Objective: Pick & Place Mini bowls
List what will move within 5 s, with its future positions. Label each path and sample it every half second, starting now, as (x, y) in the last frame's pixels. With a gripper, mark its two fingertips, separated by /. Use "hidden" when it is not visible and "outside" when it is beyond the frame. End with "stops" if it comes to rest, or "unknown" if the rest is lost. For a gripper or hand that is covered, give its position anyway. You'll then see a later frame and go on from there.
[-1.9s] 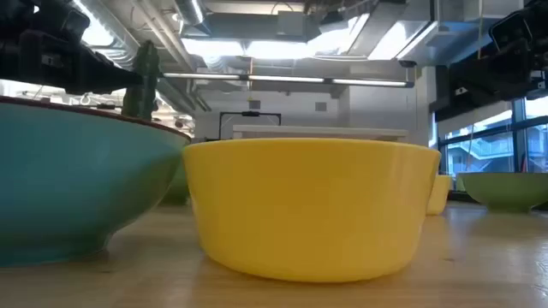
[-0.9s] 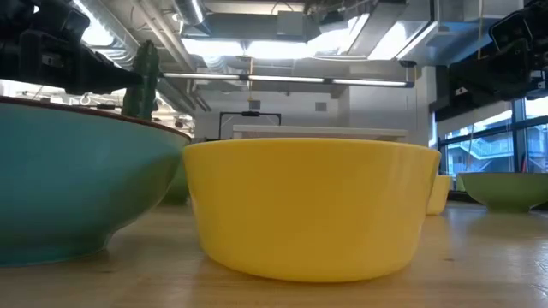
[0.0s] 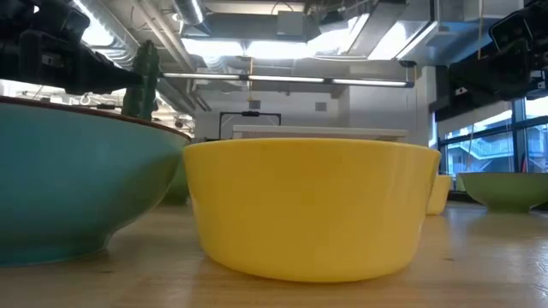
robot's left gripper: (143, 80)/(142, 80) (143, 80)/(142, 80) (143, 80)/(142, 80) (143, 80)/(142, 80) (143, 80)/(142, 80) (143, 80)/(142, 80) (143, 80)/(142, 80) (138, 45)/(137, 44) (143, 53)/(143, 53) (144, 48)/(144, 48) (144, 48)/(143, 48)
robot's right gripper: (455, 72)/(452, 74) (455, 72)/(452, 74) (455, 72)/(452, 74) (455, 72)/(452, 74) (455, 72)/(452, 74) (455, 72)/(452, 74) (455, 72)/(452, 74) (455, 69)/(451, 71) (453, 64)/(449, 66) (438, 19)/(437, 19) (383, 47)/(382, 49)

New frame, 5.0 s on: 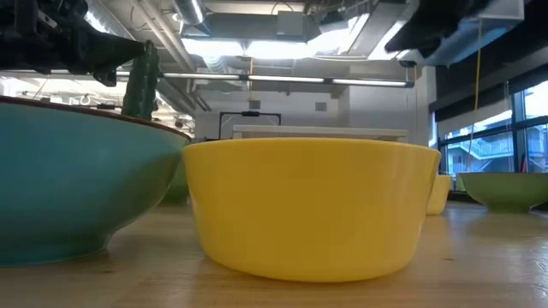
small yellow bowl: (406, 195) (406, 195) (406, 195) (406, 195) (404, 195) (401, 190) (389, 167) (377, 144) (346, 10) (395, 0) (389, 9)
robot's right gripper: (383, 47)/(382, 49) (384, 84)/(372, 95) (391, 127)/(373, 134) (397, 151)/(377, 155) (399, 175)/(380, 173) (420, 206)/(399, 201) (418, 204)/(416, 204) (389, 155)/(388, 155) outside outside outside

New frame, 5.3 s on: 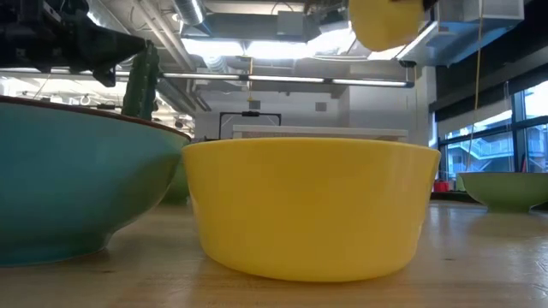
small yellow bowl: (386, 14) (337, 38) (301, 74) (284, 97) (275, 96) (275, 94) (274, 111) (272, 116) stops
robot's left gripper: (145, 44)/(145, 44) (147, 46)/(146, 46) (148, 50)/(148, 50) (148, 48)/(148, 47) (141, 38)/(141, 37) (133, 3)/(133, 2) (133, 2)/(133, 2) outside stops
robot's right gripper: outside (333, 34)/(333, 34) (285, 71)/(286, 71) (284, 102)/(284, 102) (278, 97)/(278, 97) (281, 97)/(281, 97) (281, 121)/(281, 121) (281, 127)/(281, 126) (278, 127)/(274, 125) (280, 85)/(277, 83) outside

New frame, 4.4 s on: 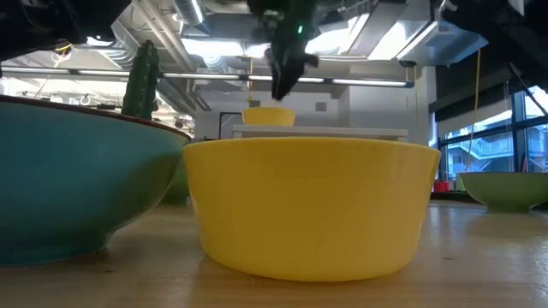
robot's left gripper: outside outside outside outside (130, 1)/(130, 0) (139, 18)/(139, 18) (139, 18)/(139, 18) (142, 28)/(141, 28) (150, 50)/(150, 50) (166, 50)/(166, 50) (164, 57)/(163, 57)
robot's right gripper: (279, 100)/(276, 98) outside outside outside (345, 22)/(339, 27) (354, 69)/(349, 71) (356, 83)/(352, 84) (354, 86)/(351, 87) (356, 93)/(352, 94) (352, 90)/(349, 92) (346, 88)/(342, 91)

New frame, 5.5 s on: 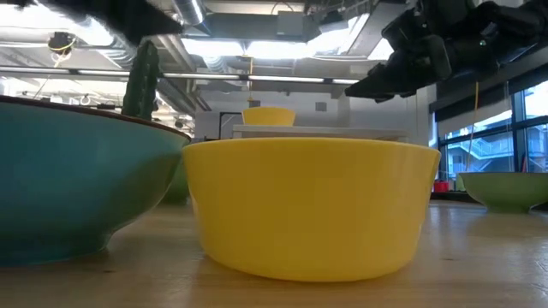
small green bowl: (170, 183) (170, 183) (170, 183) (170, 183) (170, 182) (173, 167) (172, 125) hidden hidden hidden (314, 25)
robot's left gripper: (185, 30)/(185, 30) (168, 101)/(168, 101) (175, 140)/(162, 140) (164, 176)/(147, 178) (158, 196)/(149, 200) (152, 177)/(151, 177) (169, 124)/(168, 124) outside outside outside (327, 27)/(327, 27)
robot's right gripper: (351, 85)/(346, 88) (351, 86)/(346, 88) (354, 94)/(349, 96) (355, 95)/(349, 98) (355, 95)/(349, 98) (356, 94)/(350, 97) (356, 93)/(350, 96) (356, 87)/(349, 91) (355, 85)/(349, 90) (353, 61)/(346, 68) (419, 4)/(394, 17)

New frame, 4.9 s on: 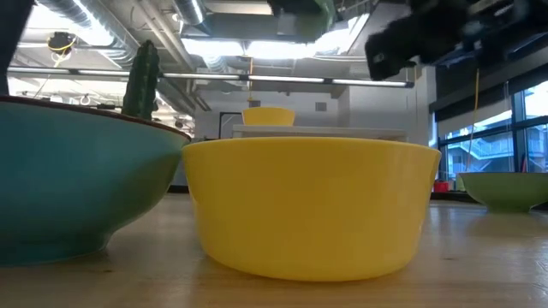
small green bowl: (307, 9) (335, 70) (342, 90) (339, 100) (336, 110) (337, 115) stops
robot's left gripper: (321, 10)/(321, 10) (341, 76)/(341, 76) (343, 100)/(343, 101) (336, 110)/(336, 111) (332, 116)/(332, 117) (334, 126)/(332, 129) (341, 101)/(336, 108) outside outside (183, 20)/(183, 20) (175, 48)/(175, 48)
robot's right gripper: (387, 24)/(370, 34) outside outside outside outside outside outside outside outside (445, 2)/(419, 10) (374, 32)/(370, 33)

